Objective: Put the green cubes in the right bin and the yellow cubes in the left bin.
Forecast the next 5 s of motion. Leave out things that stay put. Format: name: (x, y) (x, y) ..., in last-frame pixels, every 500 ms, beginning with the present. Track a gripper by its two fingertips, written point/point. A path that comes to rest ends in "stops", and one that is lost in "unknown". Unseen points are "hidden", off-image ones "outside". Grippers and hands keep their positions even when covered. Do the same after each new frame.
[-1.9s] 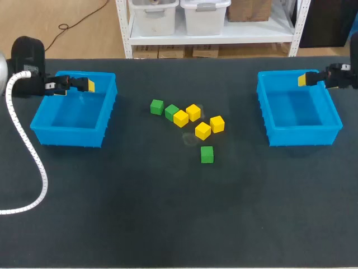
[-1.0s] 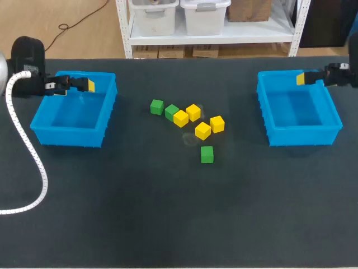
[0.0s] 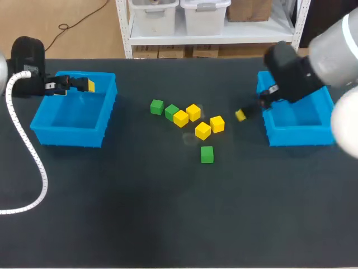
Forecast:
green cube: (207, 155) (207, 155) (207, 155) (208, 155) (210, 155) (214, 135) (263, 98) (298, 92) (282, 110) stops
robot's right gripper: (241, 116)/(263, 103) (214, 145)/(242, 137) (196, 154)/(227, 145) (196, 158)/(227, 148) (201, 157)/(223, 151) (208, 142)/(219, 139) (257, 92)/(269, 91) (292, 88)/(307, 91) (264, 62)/(297, 58) (216, 62)/(243, 44) (188, 75)/(211, 56)

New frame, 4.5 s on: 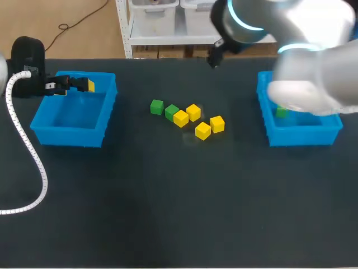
robot's right gripper: (216, 62)/(243, 44) (188, 75)/(211, 56) (185, 75)/(209, 57) (197, 80)/(222, 62) (178, 93)/(199, 72) (165, 101)/(184, 80) (162, 106)/(182, 87) (165, 116)/(184, 98) (169, 115)/(180, 105) (171, 86)/(179, 80) (224, 60)/(235, 56)

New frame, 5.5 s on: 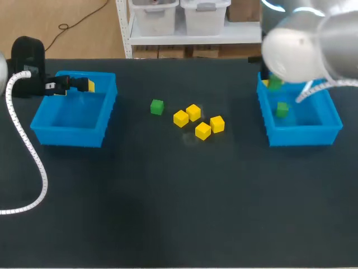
green cube: (275, 82) (273, 99) hidden hidden hidden hidden hidden hidden (273, 98) stops
green cube: (157, 107) (157, 107) (157, 107) (157, 107) (157, 107) (157, 107) hidden hidden (243, 47) (269, 61) (284, 81)
robot's right gripper: (270, 84)/(282, 83) (268, 82)/(288, 80) (197, 73)/(226, 60) (150, 92)/(169, 71) (154, 106)/(161, 82) (156, 119)/(163, 96) (159, 106)/(162, 98) (167, 72)/(173, 64) (213, 45)/(222, 40) (266, 65)/(277, 64) (281, 86)/(292, 85)

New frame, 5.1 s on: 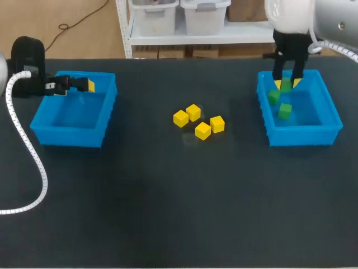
green cube: (286, 85) (288, 98) (291, 100) (295, 103) (298, 105) stops
yellow cube: (181, 119) (181, 119) (181, 119) (181, 119) (181, 119) (181, 119) (181, 119) (181, 119) (180, 118) (178, 116) (168, 109)
robot's left gripper: (66, 92)/(92, 89) (66, 92)/(92, 89) (66, 92)/(92, 89) (68, 93)/(94, 92) (106, 70)/(132, 80) (133, 79)/(159, 91) (154, 95)/(177, 109) (166, 112)/(188, 126) (164, 116)/(187, 129) (169, 121)/(182, 128) (167, 115)/(175, 119)
robot's right gripper: (281, 87)/(292, 87) (280, 91)/(296, 89) (269, 91)/(301, 88) stops

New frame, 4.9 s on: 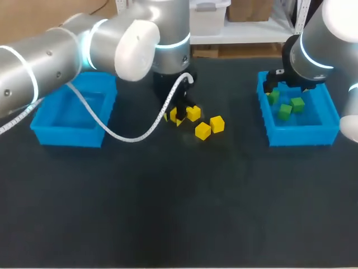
yellow cube: (177, 115) (134, 85) (97, 94) (65, 128) stops
yellow cube: (193, 113) (193, 113) (193, 113) (193, 113) (193, 113) (193, 113) (193, 113) (193, 113) (190, 109) (174, 95) (123, 75)
robot's left gripper: (169, 119)/(177, 124) (137, 85)/(147, 89) (69, 97)/(81, 100) (64, 91)/(95, 97) (121, 74)/(151, 88) (159, 89)/(184, 105) (174, 101)/(198, 116) (174, 102)/(197, 116) (181, 107)/(193, 114) (174, 92)/(182, 97) (111, 71)/(122, 74)

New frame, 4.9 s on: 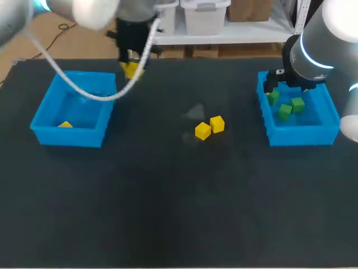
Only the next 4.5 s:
yellow cube: (133, 71) (83, 93) (75, 118) stops
yellow cube: (203, 131) (203, 131) (203, 131) (203, 131) (203, 131) (203, 131) (202, 130) (183, 107) (136, 100) (82, 98)
robot's left gripper: (126, 69)/(136, 73) (76, 93)/(88, 95) (88, 82)/(119, 89) (151, 91)/(178, 108) (180, 111)/(205, 129) (186, 118)/(210, 135) (187, 127)/(204, 140) (182, 115)/(191, 120) (121, 88)/(132, 92) (68, 103)/(80, 104)

